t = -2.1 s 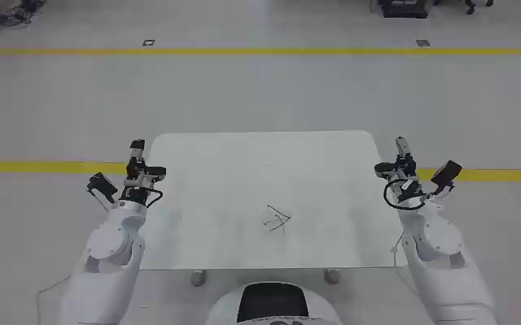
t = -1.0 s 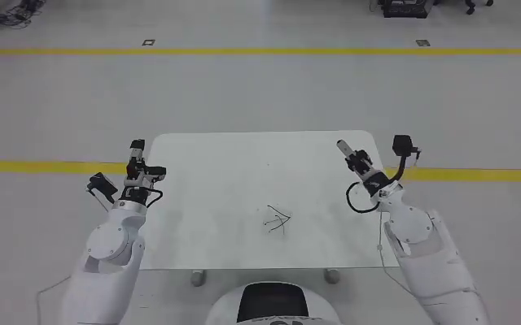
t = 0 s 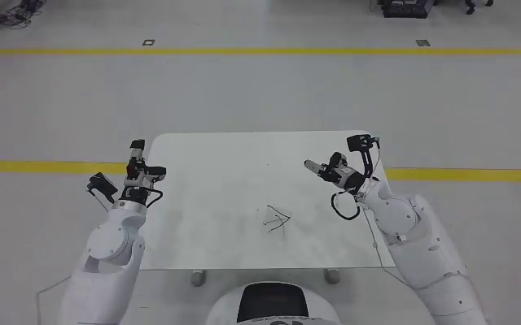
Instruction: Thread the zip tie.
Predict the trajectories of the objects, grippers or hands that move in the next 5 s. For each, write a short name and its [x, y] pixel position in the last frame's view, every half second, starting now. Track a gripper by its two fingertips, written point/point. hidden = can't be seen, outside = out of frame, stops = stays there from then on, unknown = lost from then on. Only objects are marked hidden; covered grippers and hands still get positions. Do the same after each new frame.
robot's right gripper: [305, 164]/[333, 159] [277, 198]/[306, 172] [277, 198]/[306, 172] [274, 208]/[295, 172] [272, 216]/[289, 178] [279, 228]/[289, 189] [278, 229]/[288, 189] [278, 233]/[285, 193] [276, 234]/[284, 194] stops

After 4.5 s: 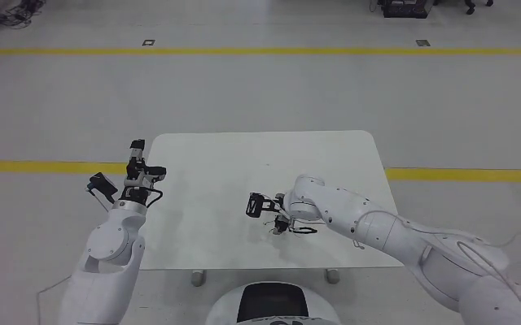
black zip tie: [280, 225] [280, 225] [280, 225] [280, 227] [279, 230] [278, 236] stops
black zip tie: [278, 212] [278, 212] [278, 212] [278, 214] [278, 217] [278, 222] stops
black zip tie: [275, 220] [275, 220] [275, 220] [275, 222] [275, 225] [274, 230] stops
black zip tie: [282, 223] [282, 223] [282, 223] [282, 226] [282, 229] [281, 234] stops
robot's right gripper: [275, 235]/[284, 196] [275, 236]/[284, 197] [277, 227]/[281, 210] [278, 229]/[280, 218] [277, 236]/[279, 226] [275, 240]/[278, 231] [275, 237]/[277, 229] [274, 240]/[277, 229] [275, 242]/[278, 231] [276, 240]/[279, 230] [277, 236]/[278, 235]

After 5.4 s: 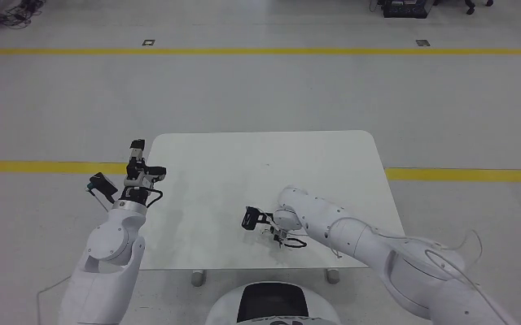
black zip tie: [275, 233] [274, 230] [274, 224] [271, 219] [268, 216] [267, 214] [268, 213] [269, 212] [276, 219] [286, 219] [294, 215]
robot's right gripper: [277, 234]/[278, 233] [274, 228]/[274, 228] [273, 223]/[273, 223] [271, 216]/[271, 216] [270, 217]/[271, 216] [265, 215]/[265, 214] [268, 214]/[269, 213] [267, 213]/[267, 212] [278, 221]/[279, 221] [287, 218]/[287, 218] [294, 216]/[294, 216]

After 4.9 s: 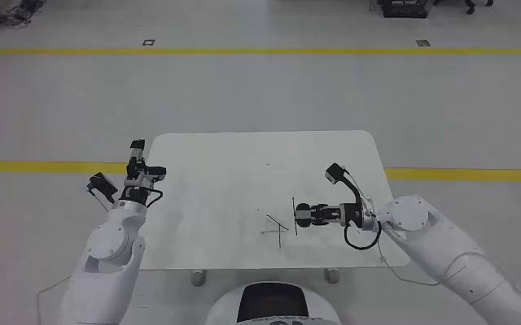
black zip tie: [295, 216] [291, 210] [287, 208] [285, 205] [286, 201] [288, 197] [288, 196] [287, 196] [285, 196] [283, 196] [281, 194]
robot's left gripper: [158, 170]/[139, 142] [160, 161]/[149, 135] [164, 152]/[168, 133] [186, 148]/[214, 152] [212, 158]/[251, 186] [231, 168]/[266, 208] [239, 171]/[270, 214] [258, 175]/[278, 223] [261, 178]/[279, 227] [261, 178]/[279, 227] [268, 177]/[280, 226]
robot's right gripper: [294, 216]/[294, 216] [291, 209]/[291, 209] [289, 206]/[289, 206] [284, 206]/[284, 206] [286, 198]/[287, 198] [288, 196]/[288, 197] [290, 194]/[290, 194] [288, 192]/[288, 192] [286, 193]/[286, 193] [283, 194]/[283, 195] [283, 190]/[283, 190]

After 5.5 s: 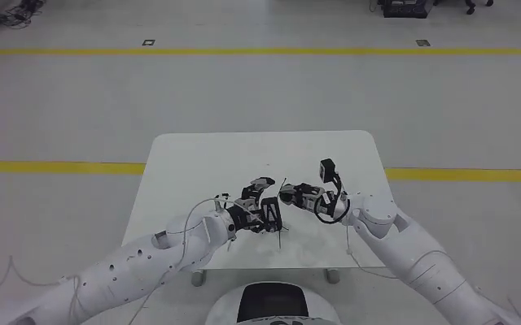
black zip tie: [279, 191] [278, 189] [278, 187] [278, 185] [278, 183] [277, 184] [273, 183] [264, 179] [255, 175] [251, 174] [247, 174]
robot's left gripper: [266, 174]/[277, 222] [262, 164]/[275, 211] [266, 160]/[278, 208] [269, 159]/[278, 207] [276, 169]/[280, 196] [278, 178]/[279, 188] [278, 182]/[278, 185] [270, 178]/[270, 178] [255, 172]/[255, 172] [242, 173]/[242, 173] [240, 170]/[240, 170]
robot's right gripper: [280, 190]/[280, 190] [279, 189]/[279, 189] [280, 185]/[280, 185] [283, 181]/[283, 181] [283, 179]/[283, 179] [280, 180]/[280, 181] [280, 181]/[280, 181] [288, 171]/[283, 191] [299, 163]/[288, 202] stops

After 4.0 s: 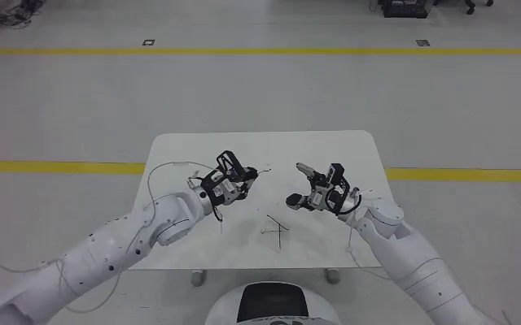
black zip tie: [255, 175] [251, 174] [247, 174] [249, 177] [254, 183] [257, 190] [261, 196] [265, 203] [267, 203] stops
robot's left gripper: [255, 172]/[255, 172] [242, 173]/[242, 173] [240, 170]/[240, 170] [244, 177]/[244, 177] [246, 181]/[246, 181] [249, 188]/[249, 188] [250, 191]/[250, 191] [257, 201]/[257, 201] [261, 200]/[261, 200] stops
robot's right gripper: [299, 163]/[288, 202] [299, 163]/[288, 202] [299, 163]/[288, 202] [302, 165]/[294, 200] [296, 181]/[294, 211] [297, 191]/[295, 215] [300, 201]/[295, 217] [303, 194]/[293, 212] [300, 194]/[291, 213] [295, 198]/[288, 214] [289, 204]/[286, 211]

